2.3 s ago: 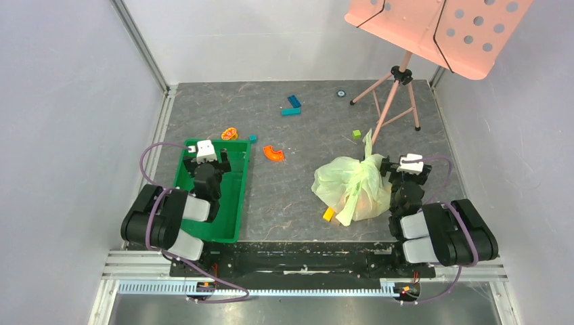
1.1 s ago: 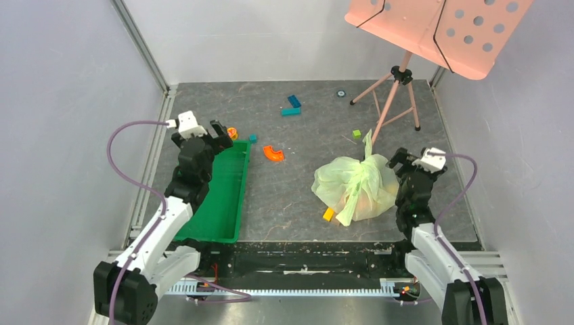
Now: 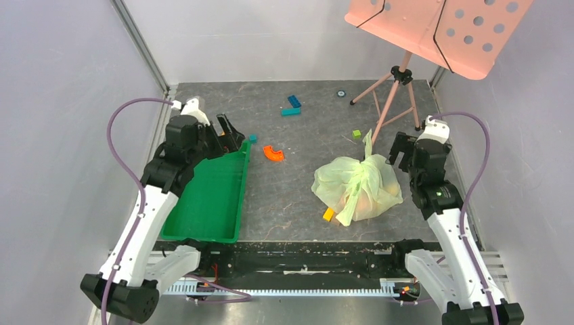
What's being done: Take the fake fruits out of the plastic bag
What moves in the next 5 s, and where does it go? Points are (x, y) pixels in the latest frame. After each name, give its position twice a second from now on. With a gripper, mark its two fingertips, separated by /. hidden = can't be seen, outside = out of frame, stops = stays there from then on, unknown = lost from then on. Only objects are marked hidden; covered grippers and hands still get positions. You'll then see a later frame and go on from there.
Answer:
pale green plastic bag: (357, 186) (357, 186) (357, 186) (356, 186) (356, 187) (355, 188) (353, 187) (344, 180) (332, 175) stops
peach-coloured fake fruit: (358, 203) (358, 203) (358, 203) (357, 203) (357, 203) (356, 203) (352, 201) (340, 197) (328, 194) stops
robot's left gripper: (220, 143)/(242, 136) (267, 146)/(289, 146) (320, 143)/(342, 144) (332, 153)/(354, 160) (334, 155)/(345, 174) (350, 151)/(356, 171) (349, 162)/(350, 165) (343, 164)/(343, 164) (311, 150)/(311, 150) (302, 150)/(302, 150) (307, 148)/(307, 148)
robot's right gripper: (395, 149)/(424, 157) (370, 159)/(394, 160) (364, 173)/(381, 175) (364, 172)/(375, 173) (362, 172)/(372, 172) (361, 175)/(370, 174) (362, 175)/(368, 174) (368, 171)/(368, 171) (373, 164)/(373, 164) (371, 163)/(386, 169) (361, 147)/(380, 135)

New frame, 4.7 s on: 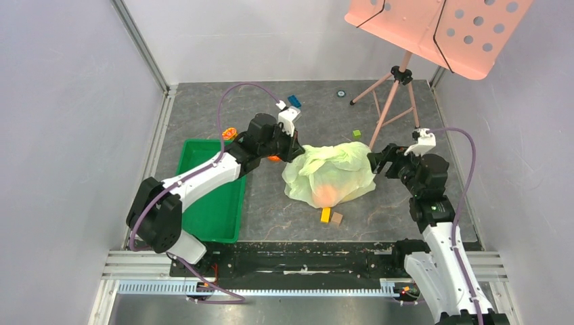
robot's left gripper: (304, 150)/(304, 150) (307, 148)/(307, 148) (308, 149)/(308, 149) (308, 150)/(308, 150) (299, 146)/(299, 146) (289, 153)/(289, 153) (288, 148)/(300, 154) (309, 133)/(322, 148) (319, 134)/(333, 153) (318, 129)/(326, 137) (321, 133)/(321, 133)
robot's right gripper: (369, 154)/(388, 155) (357, 144)/(371, 128) (346, 159)/(355, 139) (351, 149)/(352, 147) (360, 139)/(360, 139) (357, 152)/(357, 152) (362, 146)/(362, 146) (357, 151)/(357, 151) (357, 152)/(357, 152) (357, 154)/(357, 154) (357, 154)/(372, 147)

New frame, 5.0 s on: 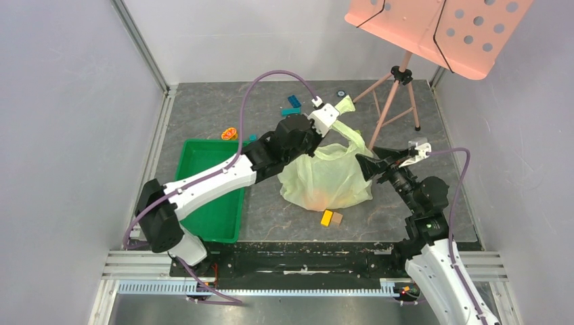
pale green plastic bag: (326, 169) (321, 167) (319, 166) (311, 158) (313, 138) (310, 164) (308, 166) (309, 165) (309, 145) (311, 136) (315, 134)
peach-coloured fake fruit: (317, 198) (308, 192) (306, 191) (296, 187) (298, 164) (293, 182) (292, 183) (293, 183) (295, 173) hidden hidden
yellow fake fruit: hidden hidden hidden hidden hidden hidden hidden hidden hidden (321, 157) (323, 139)
robot's left gripper: (321, 133)/(321, 133) (325, 133)/(325, 133) (323, 137)/(323, 137) (295, 115)/(295, 115) (289, 93)/(289, 93) (283, 133)/(295, 137) (292, 108)/(306, 113) (301, 122)/(301, 122) (300, 82)/(300, 82) (292, 46)/(292, 46) (289, 101)/(289, 101)
robot's right gripper: (357, 153)/(373, 147) (342, 148)/(360, 132) (339, 129)/(339, 129) (349, 120)/(349, 120) (351, 98)/(351, 98) (349, 152)/(349, 151) (344, 151)/(346, 150) (341, 137)/(347, 133) (334, 85)/(334, 85) (331, 55)/(331, 55) (340, 114)/(340, 113)

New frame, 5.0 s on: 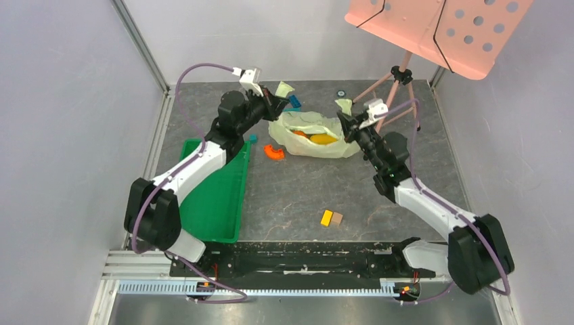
pale green plastic bag: (315, 134) (316, 142) (310, 150) (310, 150) (309, 150) (307, 158) (303, 157) (300, 154) stops
yellow fake fruit: (323, 139) (324, 145) (317, 156) (317, 156) (316, 157) hidden hidden (311, 154) stops
orange fake fruit: (300, 136) (295, 145) (292, 158) (292, 158) (293, 160) (291, 164) (293, 163) (291, 157) (291, 156) (291, 156) hidden
orange curved piece: (274, 154) (270, 159) (265, 165) (265, 165) (265, 165) (265, 165) hidden hidden hidden (263, 166) (263, 166)
robot's left gripper: (289, 99)/(289, 99) (293, 122)/(293, 122) (291, 133)/(291, 133) (290, 133)/(290, 133) (291, 138)/(291, 138) (287, 144)/(287, 144) (283, 154)/(283, 154) (279, 158)/(280, 159) (271, 156)/(283, 162) (254, 122)/(265, 125) (319, 135)/(319, 135)
robot's right gripper: (339, 111)/(339, 110) (342, 137)/(361, 126) (343, 123)/(355, 114) (306, 123)/(309, 121) (308, 154)/(309, 153) (314, 171)/(316, 170) (311, 162)/(317, 161) (305, 136)/(323, 133) (297, 147)/(316, 139) (302, 145)/(312, 141) (311, 140)/(311, 140)

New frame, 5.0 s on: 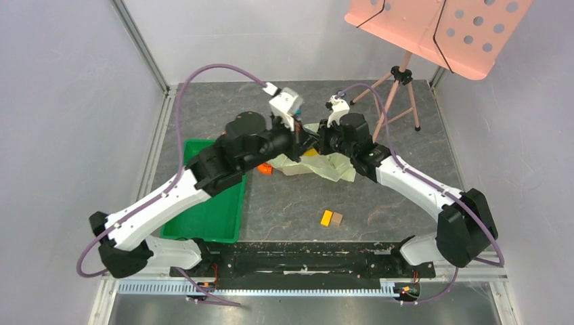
yellow fake fruit: (314, 152) (318, 150) hidden (318, 150) hidden (306, 158) (305, 161) hidden (308, 159) stops
robot's left gripper: (319, 135)/(319, 135) (321, 146)/(321, 146) (314, 158)/(314, 158) (299, 161)/(299, 161) (301, 158)/(301, 158) (292, 170)/(292, 170) (281, 184)/(281, 184) (279, 184)/(279, 184) (279, 179)/(279, 179) (289, 172)/(289, 172) (297, 173)/(297, 173)
robot's right gripper: (311, 140)/(311, 140) (312, 136)/(312, 136) (314, 137)/(314, 137) (316, 139)/(316, 139) (306, 157)/(306, 157) (311, 155)/(311, 155) (310, 158)/(322, 156) (309, 153)/(332, 148) (299, 144)/(316, 136) (299, 165)/(305, 161) (305, 167)/(309, 165)

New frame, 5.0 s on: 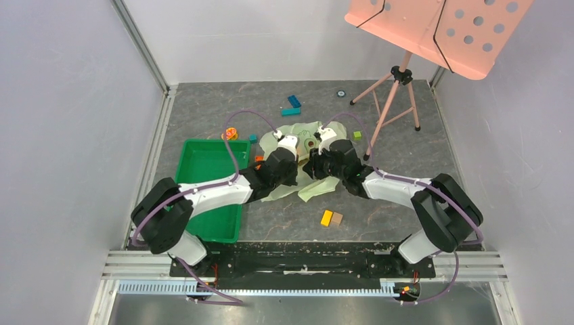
robot's left gripper: (297, 172)/(297, 172) (302, 178)/(302, 178) (306, 171)/(306, 171) (305, 159)/(308, 160) (286, 144)/(292, 144) (282, 144)/(291, 144) (275, 142)/(295, 145) (273, 141)/(294, 146) (274, 141)/(294, 146) (280, 146)/(295, 149) (286, 155)/(297, 157)
robot's right gripper: (304, 167)/(308, 165) (310, 170)/(311, 170) (313, 177)/(313, 177) (313, 177)/(313, 177) (313, 177)/(313, 177) (312, 177)/(312, 177) (311, 177)/(312, 177) (311, 177)/(311, 177) (310, 177)/(311, 177) (311, 178)/(311, 178) (322, 189)/(322, 189)

